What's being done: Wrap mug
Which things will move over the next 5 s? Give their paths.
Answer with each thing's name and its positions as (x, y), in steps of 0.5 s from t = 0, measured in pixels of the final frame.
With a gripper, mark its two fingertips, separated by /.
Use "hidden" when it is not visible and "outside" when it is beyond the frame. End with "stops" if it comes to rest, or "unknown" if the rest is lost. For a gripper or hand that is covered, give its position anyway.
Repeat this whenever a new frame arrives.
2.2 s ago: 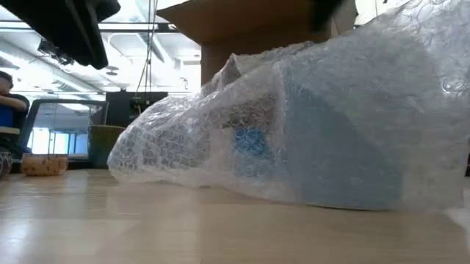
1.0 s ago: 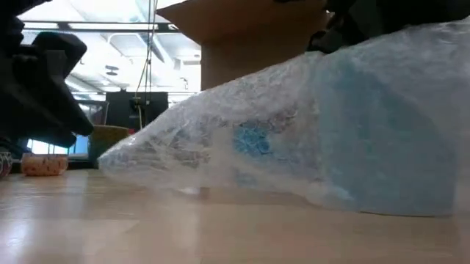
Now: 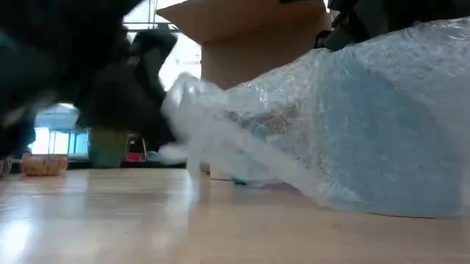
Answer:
blue mug: (398, 131) (430, 128) (449, 125) (443, 127) (437, 128) (439, 128) (442, 128) (446, 128) (446, 128) (445, 127) (449, 126)
bubble wrap sheet: (345, 123) (366, 112) (382, 106) (391, 109) (394, 111) (394, 113) (396, 116) (400, 120) (403, 120) (405, 121) (409, 121)
left gripper: (170, 150)/(182, 141) (254, 47)/(259, 38) (360, 9)/(367, 1) outside outside outside outside (433, 31)/(437, 22) outside outside outside
right gripper: (342, 84)/(363, 88) (379, 76)/(402, 79) (419, 66)/(444, 66) outside outside outside outside (415, 73)/(441, 73) (414, 76)/(439, 76) (412, 78)/(438, 78) (419, 76)/(443, 76)

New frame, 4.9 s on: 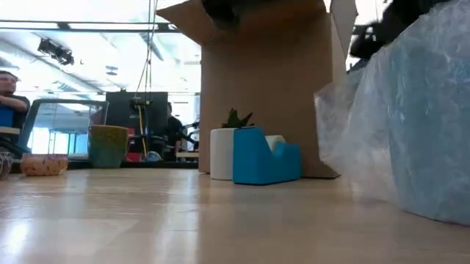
blue mug: (445, 126) (462, 126) (461, 126) (458, 126) (455, 126) (454, 126) (456, 126) (456, 126) (457, 126) (458, 127) (461, 127)
bubble wrap sheet: (408, 121) (414, 121) (411, 122) (411, 122) (413, 121) (421, 120) (418, 120) (416, 121) (417, 121) (419, 121) (421, 121)
left gripper: outside outside outside outside outside outside outside (455, 44)/(454, 33) (452, 44)/(448, 33) (433, 54)/(429, 43) (405, 70)/(405, 59)
right gripper: (411, 81)/(437, 81) (440, 62)/(462, 62) (437, 64)/(459, 64) (435, 70)/(458, 70) (427, 74)/(449, 74) (423, 85)/(445, 85) (441, 60)/(463, 60) (441, 64)/(463, 64) (441, 66)/(463, 66) (440, 75)/(462, 75) (439, 91)/(461, 91)

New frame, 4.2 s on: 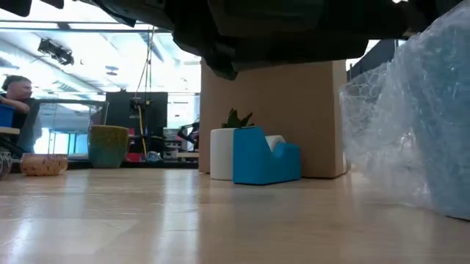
bubble wrap sheet: (417, 121) (420, 121) (422, 120) (425, 120) (426, 121) (427, 121) (429, 122) (430, 122) hidden hidden hidden
left gripper: (449, 44)/(444, 33) (421, 60)/(420, 49) (393, 76)/(395, 66) (362, 94)/(367, 83) (319, 114)/(326, 105) (291, 132)/(298, 123) (287, 142)/(293, 134) (285, 103)/(293, 95) outside outside outside
right gripper: (441, 66)/(463, 66) (439, 82)/(461, 82) (438, 97)/(460, 97) (437, 110)/(459, 110) outside outside outside (433, 55)/(459, 68) outside outside outside

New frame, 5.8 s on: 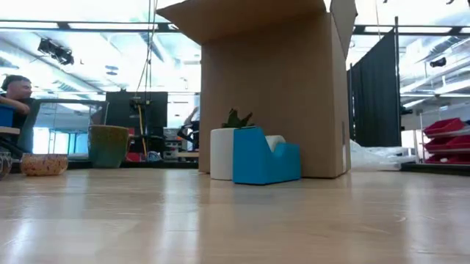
open cardboard box: (270, 87) (273, 86) (280, 87) (275, 87) (274, 87) (273, 87) (273, 87) (273, 87) (274, 87) (265, 86) (251, 85)
right gripper: outside (327, 18)/(332, 16) (328, 26)/(336, 23) (308, 18)/(316, 16) outside outside outside (395, 66)/(404, 74) (384, 103)/(402, 108) (360, 132)/(383, 135) (339, 137)/(360, 140)

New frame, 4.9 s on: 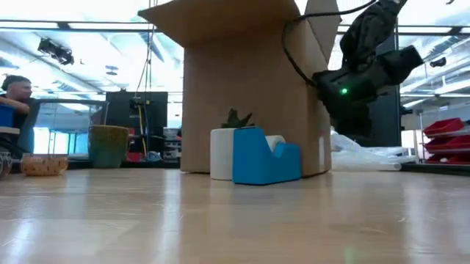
bubble wrap sheet: (358, 155) (358, 155) (358, 155) (358, 155) (369, 154) (364, 155) (369, 152) (373, 148) (376, 146) (352, 110) (355, 94)
open cardboard box: (253, 85) (244, 85) (236, 85) (230, 85) (225, 85) stops
blue tape dispenser: (265, 157) (259, 157) (253, 157) stops
succulent in white pot: (232, 149) (227, 149) (222, 148) stops
right gripper: (338, 136)/(360, 140) (342, 138)/(363, 141) (346, 139)/(365, 141) (338, 126)/(354, 131) (350, 167)/(358, 164) (357, 175)/(363, 170) (354, 150)/(360, 146) (351, 126)/(357, 123) (345, 114)/(358, 117) outside outside

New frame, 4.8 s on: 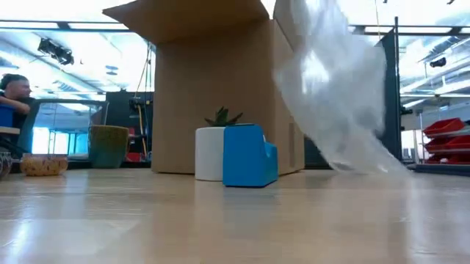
bubble wrap sheet: (338, 88) (382, 103) (406, 129) (400, 132) (385, 136) (327, 150) (276, 147) (245, 134) (239, 132) (239, 139) (237, 155)
left gripper: outside outside outside (454, 122)/(454, 111) (363, 205)/(358, 199) (191, 199)/(206, 191) (98, 171)/(127, 166) (62, 94)/(112, 99) (65, 54)/(131, 61) (61, 131)/(133, 121) (26, 208)/(95, 190)
right gripper: outside outside outside outside outside (389, 25)/(400, 26) outside outside outside outside (352, 75)/(389, 86)

